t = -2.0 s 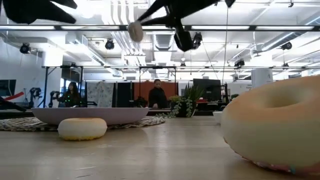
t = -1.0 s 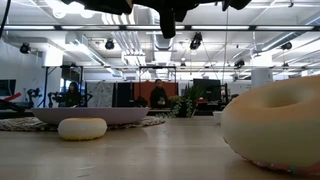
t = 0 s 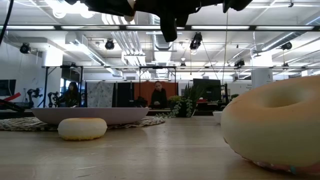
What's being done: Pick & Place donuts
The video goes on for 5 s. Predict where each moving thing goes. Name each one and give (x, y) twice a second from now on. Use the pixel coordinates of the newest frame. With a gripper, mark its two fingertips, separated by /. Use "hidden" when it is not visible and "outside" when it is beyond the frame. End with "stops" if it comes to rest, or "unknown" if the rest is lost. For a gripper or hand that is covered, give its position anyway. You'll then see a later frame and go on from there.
small pale-iced donut: (130, 10) (130, 11) (120, 33) (86, 86) (82, 106) (82, 111) hidden hidden hidden hidden hidden
robot's left gripper: (123, 13)/(131, 13) (130, 11)/(132, 11) (125, 26)/(125, 26) (81, 88)/(81, 88) (80, 107)/(80, 107) (77, 109)/(74, 110) (82, 93)/(79, 92) (93, 49)/(91, 45) (76, 39)/(61, 27) (80, 106)/(61, 112) (82, 120)/(71, 126)
robot's right gripper: (132, 8)/(132, 8) (132, 9)/(132, 11) (149, 21)/(153, 30) (184, 24)/(190, 33) (183, 29)/(189, 37) (184, 29)/(189, 38) (184, 30)/(189, 38) (185, 28)/(189, 36) (195, 26)/(199, 35) (204, 26)/(209, 34) (205, 25)/(209, 34)

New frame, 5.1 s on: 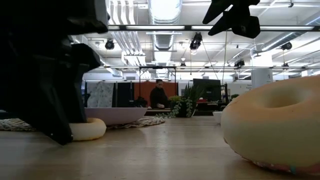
small yellow-iced donut: (82, 129) (85, 94) hidden hidden hidden hidden hidden (124, 33) (79, 73) (76, 107) hidden
robot's left gripper: (76, 134)/(65, 141) (83, 92)/(83, 92) outside outside outside outside outside (96, 28)/(98, 18) (71, 14)/(74, 4) (66, 25)/(69, 17) (66, 27)/(68, 20)
robot's right gripper: (205, 25)/(209, 34) (204, 25)/(208, 34) outside outside outside outside outside (128, 26)/(128, 26) (77, 66)/(78, 68) (83, 104)/(85, 106) (110, 87)/(116, 90)

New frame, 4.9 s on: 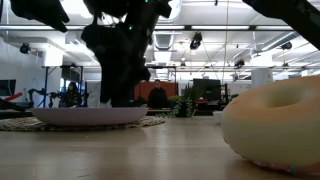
large dark-iced donut: hidden hidden hidden hidden hidden (258, 82) (239, 105) (249, 109) (258, 113) stops
large pink sprinkled donut: (282, 125) (282, 125) (282, 125) (282, 125) (277, 123) (269, 125) (269, 132) stops
robot's left gripper: (66, 28)/(68, 20) (66, 27)/(68, 19) (72, 28)/(73, 19) (71, 33)/(73, 24) (71, 32)/(73, 24) (73, 33)/(75, 26) (72, 35)/(73, 27) (71, 35)/(73, 28) (71, 36)/(73, 29) (72, 35)/(74, 29) (74, 33)/(76, 26)
robot's right gripper: (105, 100)/(113, 103) (184, 69)/(181, 75) outside/(295, 71) outside/(298, 112) (319, 139)/(295, 137) (239, 77)/(239, 77) (237, 107)/(237, 106) (255, 109)/(255, 107) (254, 101)/(256, 98) (246, 53)/(238, 61) (313, 78)/(268, 76)

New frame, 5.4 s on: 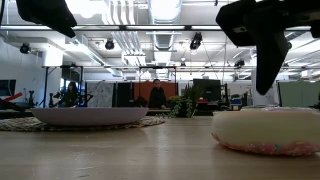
large pink sprinkled donut: (269, 132) (272, 100) (251, 61) (213, 25) (203, 14) (201, 13) (201, 15) (207, 29) (218, 52) (229, 75) (240, 96)
robot's left gripper: (73, 33)/(75, 25) (73, 33)/(74, 25) (96, 16)/(98, 5) (158, 12)/(166, 4) (178, 19)/(187, 17) (193, 17)/(202, 14) (192, 22)/(202, 19) (193, 26)/(198, 25) (195, 32)/(195, 32) (216, 80)/(217, 80) (227, 108)/(227, 108)
robot's right gripper: (319, 100)/(265, 92) (319, 146)/(270, 131) (247, 53)/(247, 54) (212, 13)/(213, 16) (201, 1)/(201, 3) (200, 9)/(201, 11) (199, 9)/(199, 11) (197, 9)/(198, 15) (224, 15)/(230, 31) (245, 13)/(251, 28) outside/(247, 12)

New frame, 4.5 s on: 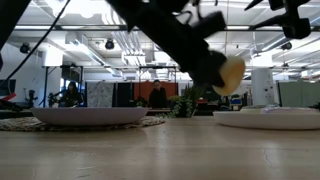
large pink sprinkled donut: (229, 75) (240, 96) (241, 102) (248, 103) (250, 105) (253, 106) stops
robot's left gripper: (216, 80)/(217, 80) (227, 108)/(227, 108) (223, 104)/(223, 105) (227, 93)/(232, 99) (204, 86)/(208, 90) (174, 26)/(178, 12) outside (110, 5)/outside (89, 32)/(83, 20) (82, 50)/(78, 40) (81, 59)/(79, 51)
robot's right gripper: (245, 13)/(251, 28) outside/(247, 12) outside/(247, 12) outside/(247, 13) outside/(249, 12) outside/(251, 8) outside outside/(244, 4) (252, 22)/(248, 36) (249, 45)/(248, 56) (248, 46)/(248, 57)

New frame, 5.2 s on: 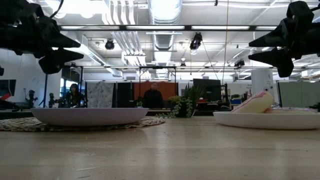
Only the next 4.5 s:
robot's left gripper: (81, 60)/(79, 53) (79, 55)/(77, 46) (79, 54)/(75, 49) (78, 46)/(72, 43) (78, 45)/(73, 40) stops

